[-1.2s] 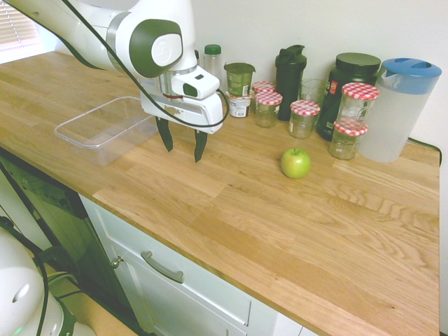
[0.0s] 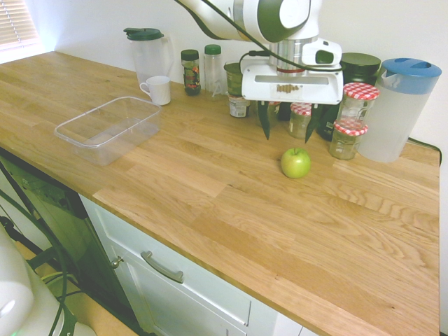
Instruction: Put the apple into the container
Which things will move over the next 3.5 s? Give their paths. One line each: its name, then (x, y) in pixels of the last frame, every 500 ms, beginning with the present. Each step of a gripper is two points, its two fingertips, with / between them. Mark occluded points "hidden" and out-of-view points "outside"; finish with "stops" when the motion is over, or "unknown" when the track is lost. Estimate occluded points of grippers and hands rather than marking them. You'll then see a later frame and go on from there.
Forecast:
green apple: (295, 163) (295, 163) (295, 163) (249, 130) (203, 98) (128, 93) (119, 114) (121, 124)
gripper: (310, 141)/(274, 138) (318, 156)/(284, 153) (315, 169)/(282, 166) (308, 165)/(281, 162) (234, 99)/(208, 97) (122, 91)/(98, 91) (137, 123)/(115, 122) (132, 125)/(110, 124)

